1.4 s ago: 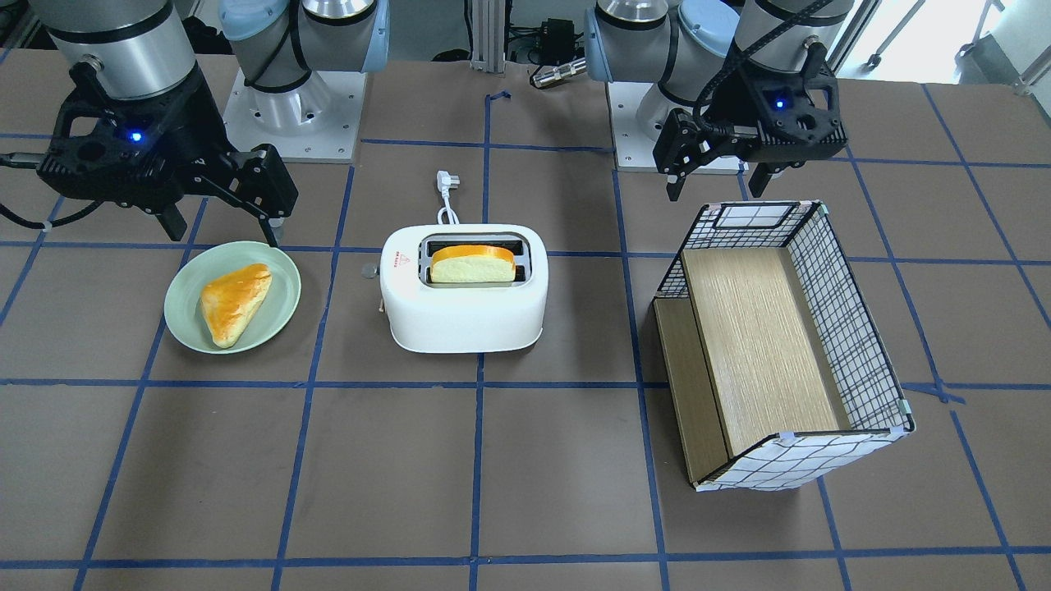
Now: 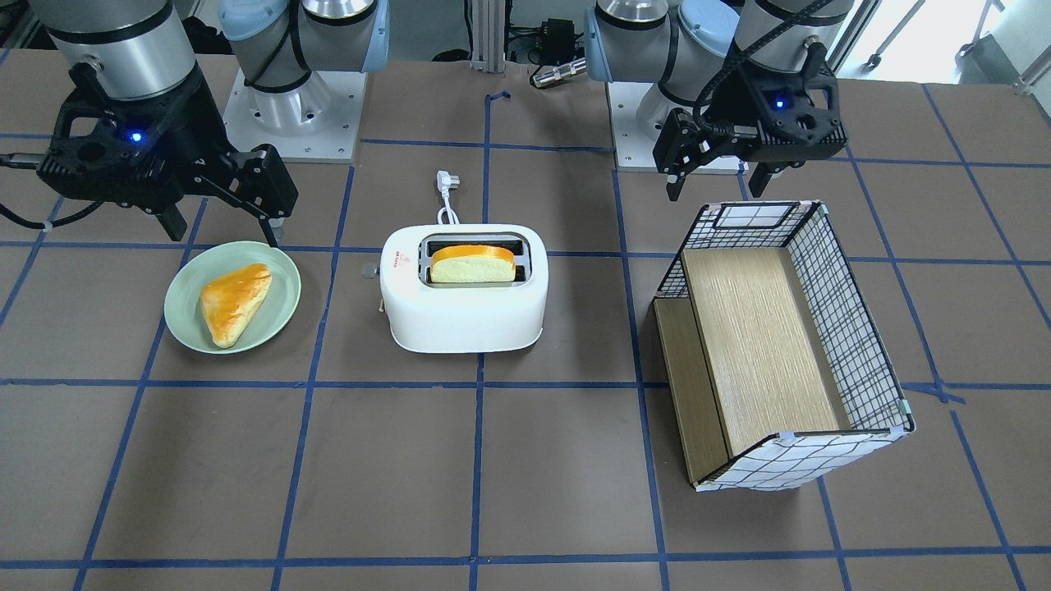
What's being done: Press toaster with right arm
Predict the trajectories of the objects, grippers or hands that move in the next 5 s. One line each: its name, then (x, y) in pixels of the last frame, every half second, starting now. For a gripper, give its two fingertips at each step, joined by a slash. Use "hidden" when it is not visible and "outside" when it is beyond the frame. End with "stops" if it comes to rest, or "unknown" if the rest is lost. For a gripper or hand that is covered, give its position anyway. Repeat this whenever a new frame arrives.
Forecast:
robot's right gripper: (277, 241)/(190, 237) (278, 241)/(191, 237) (277, 241)/(190, 236) (291, 239)/(229, 238) (345, 233)/(343, 234) (368, 243)/(367, 243) (364, 259)/(364, 259) (367, 262)/(366, 262) (363, 269)/(363, 269) (366, 275)/(366, 275) (349, 276)/(349, 276)

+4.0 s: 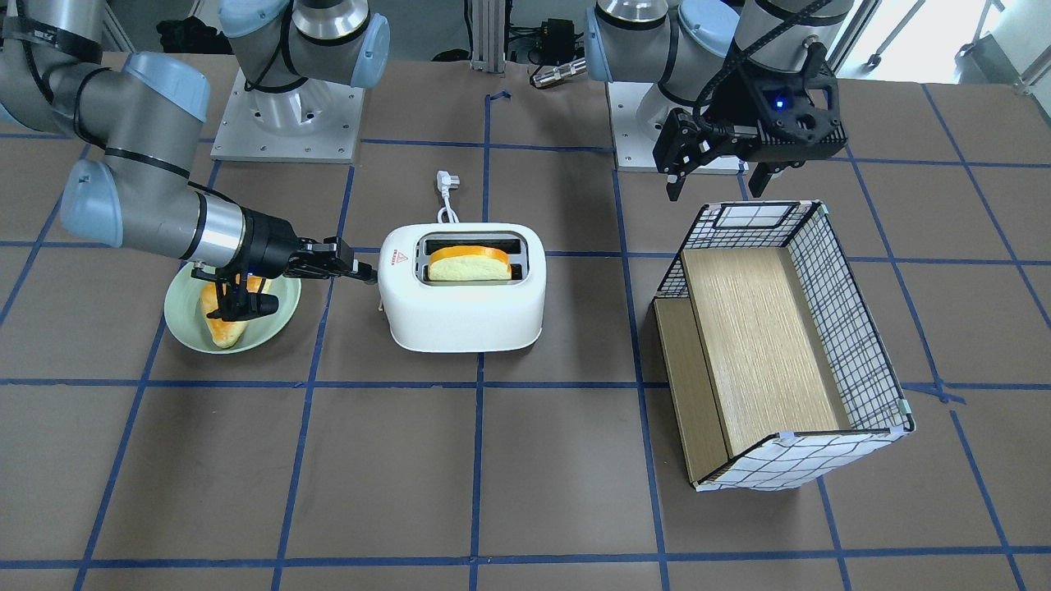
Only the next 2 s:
robot's right gripper: (363, 269)/(363, 269) (366, 275)/(366, 275) (349, 276)/(349, 276) (300, 256)/(300, 256) (254, 209)/(253, 209)

